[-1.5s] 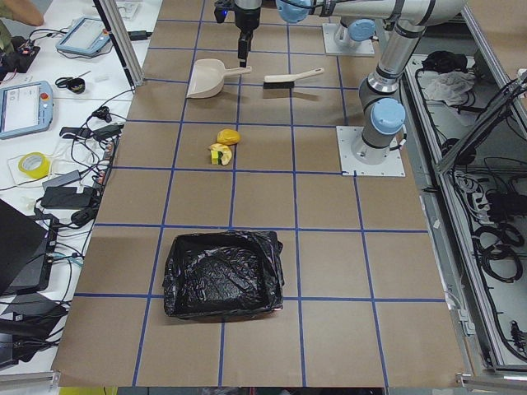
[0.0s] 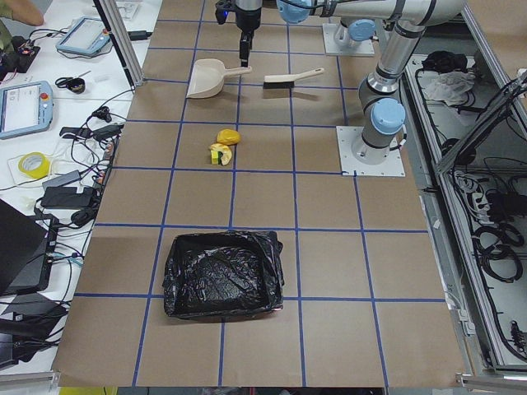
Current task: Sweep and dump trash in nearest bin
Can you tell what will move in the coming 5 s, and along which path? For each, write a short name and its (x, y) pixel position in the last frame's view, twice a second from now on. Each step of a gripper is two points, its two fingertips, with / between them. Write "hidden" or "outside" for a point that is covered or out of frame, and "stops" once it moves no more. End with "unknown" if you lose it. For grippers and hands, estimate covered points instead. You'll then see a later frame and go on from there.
robot's left gripper: (245, 68)/(248, 51) (244, 67)/(247, 51) (244, 70)/(246, 53) (231, 77)/(233, 61) (209, 81)/(212, 65) (205, 73)/(208, 58) (212, 72)/(216, 57) (227, 74)/(232, 61) (235, 78)/(239, 66) (239, 79)/(243, 69) (241, 80)/(244, 72)
robot's right gripper: outside outside outside outside (272, 23)/(271, 13) (283, 40)/(281, 29) (293, 63)/(290, 52) (305, 73)/(300, 62) (311, 80)/(305, 69) (311, 82)/(307, 73) (310, 80)/(308, 76)

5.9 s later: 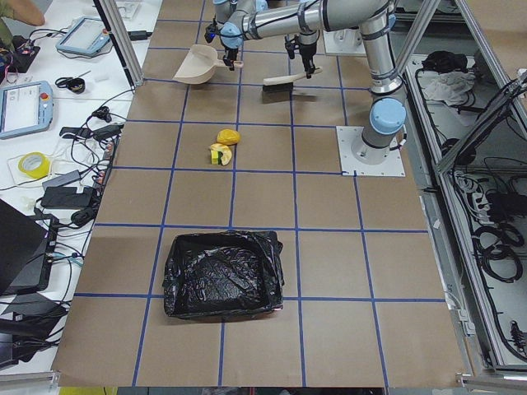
beige dustpan: (200, 64) (189, 88) (178, 112) (174, 139) (196, 172) (207, 177) (217, 182) stops
beige hand brush with black bristles: (286, 82) (274, 76) (263, 69) (249, 66) (230, 77) (229, 90) (227, 103) (226, 115) (229, 122) (232, 130) (231, 138)
robot's left gripper: (231, 71)/(234, 67) (208, 82)/(212, 77) (200, 113)/(206, 108) (205, 162)/(213, 157) (209, 207)/(220, 204) (211, 220)/(221, 219) stops
robot's right gripper: (308, 79)/(306, 76) (302, 76)/(301, 72) (290, 64)/(289, 61) (270, 65)/(269, 61) (252, 77)/(252, 73) (248, 91)/(249, 87) (250, 106)/(251, 102) (248, 118)/(250, 115) (252, 127)/(253, 124) (257, 135)/(259, 131) (254, 146)/(256, 142)

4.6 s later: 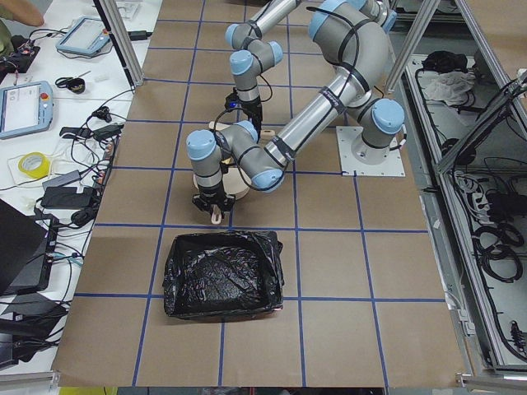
beige dustpan: (221, 184) (221, 184) (221, 184) (221, 184) (221, 184) (220, 184) (220, 184) (216, 191) (208, 202) (200, 214) (197, 239)
beige hand brush with black bristles: (232, 132) (231, 140) (231, 147) (233, 155) (237, 160) (239, 152) (241, 145) (246, 128) (252, 103) (258, 79) (268, 73)
round orange bread roll: hidden hidden (225, 159) (225, 166) (225, 177) (225, 180) (225, 183) hidden hidden hidden hidden
curved yellow croissant: hidden hidden (220, 169) (219, 170) hidden hidden hidden hidden hidden (194, 207) (191, 229)
yellow-green sponge piece: hidden hidden hidden hidden hidden hidden hidden hidden hidden (189, 215) (188, 238)
robot's left gripper: (214, 217)/(223, 217) (214, 217)/(223, 217) (214, 217)/(223, 217) (214, 217)/(223, 217) (214, 217)/(223, 217) (214, 217)/(223, 217) (213, 216)/(222, 217) (210, 212)/(219, 212) (206, 211)/(216, 210) (215, 244)/(227, 241) (236, 293)/(249, 288)
robot's right gripper: (257, 138)/(259, 134) (253, 147)/(255, 143) (252, 153)/(254, 149) (254, 163)/(256, 159) (258, 169)/(259, 167) (260, 172)/(262, 170) (263, 161)/(265, 158) (261, 136)/(263, 132) (263, 103)/(264, 99) (279, 78)/(279, 74) (297, 74)/(297, 70)

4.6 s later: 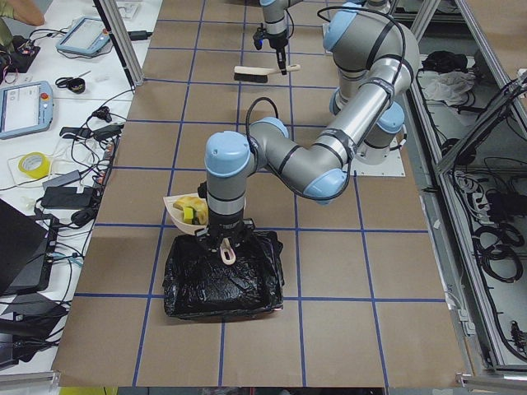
beige dustpan: (198, 216) (197, 246) (195, 275) (192, 290) (194, 290) (198, 282) (188, 259) (178, 229) (168, 186) (159, 142) (151, 106)
beige hand brush with black bristles: (259, 73) (271, 74) (282, 74) (289, 75) (291, 77) (292, 78) (293, 79) (293, 81) stops
round orange bread roll: hidden hidden hidden (218, 276) hidden hidden hidden (250, 260) stops
curved yellow croissant: (194, 207) (191, 235) (188, 264) (192, 274) (201, 267) hidden hidden (237, 258) stops
yellow-green sponge piece: (189, 215) (188, 245) (186, 275) (188, 286) (192, 280) hidden hidden (204, 273) stops
robot's left gripper: (219, 256)/(231, 252) (238, 301)/(251, 295) (234, 328)/(246, 322) (219, 329)/(231, 325) (212, 325)/(226, 323) (214, 323)/(228, 322) (209, 317)/(225, 317) (195, 255)/(211, 254) (186, 184)/(199, 183) (187, 142)/(197, 140) (191, 121)/(199, 118)
robot's right gripper: (284, 76)/(284, 72) (300, 73)/(300, 70) (310, 73)/(309, 69) (313, 74)/(313, 71) (315, 75)/(314, 71) (315, 76)/(314, 72) (315, 77)/(315, 73) (315, 79)/(314, 73) (315, 80)/(313, 70) (314, 80)/(312, 69) (308, 76)/(306, 65)

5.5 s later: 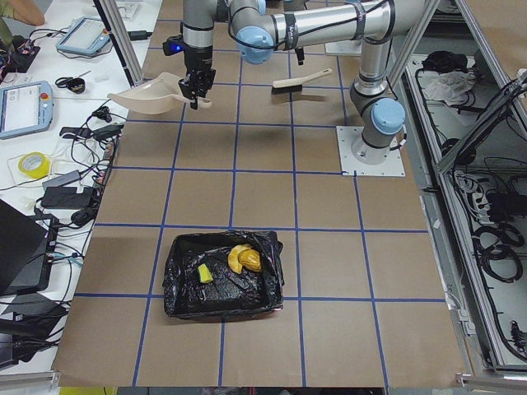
beige dustpan: (153, 95) (162, 88) (171, 81) (183, 78) (196, 76) (210, 75) (216, 75) stops
robot's left gripper: (195, 110)/(201, 106) (200, 95)/(205, 91) (212, 86)/(215, 81) (226, 78)/(227, 73) (234, 76)/(236, 70) (242, 74)/(244, 69) (248, 77)/(250, 72) (249, 77)/(251, 72) (248, 76)/(251, 62) (233, 75)/(236, 61) (215, 77)/(218, 62)
robot's right gripper: (300, 66)/(297, 53) (287, 42)/(284, 29) (271, 18)/(269, 5) outside outside (257, 1)/outside outside outside stops

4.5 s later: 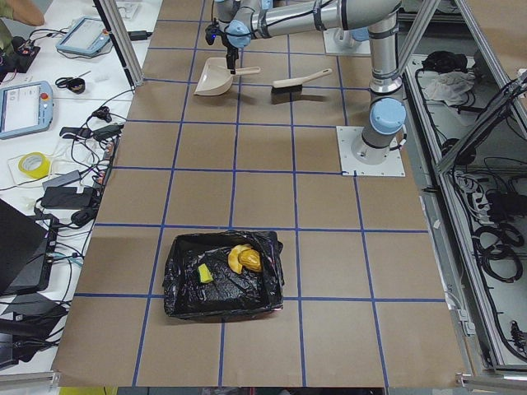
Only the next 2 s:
robot's left gripper: (234, 75)/(237, 61) (216, 77)/(219, 62) (215, 76)/(217, 61) (223, 79)/(227, 64) (226, 78)/(230, 62)

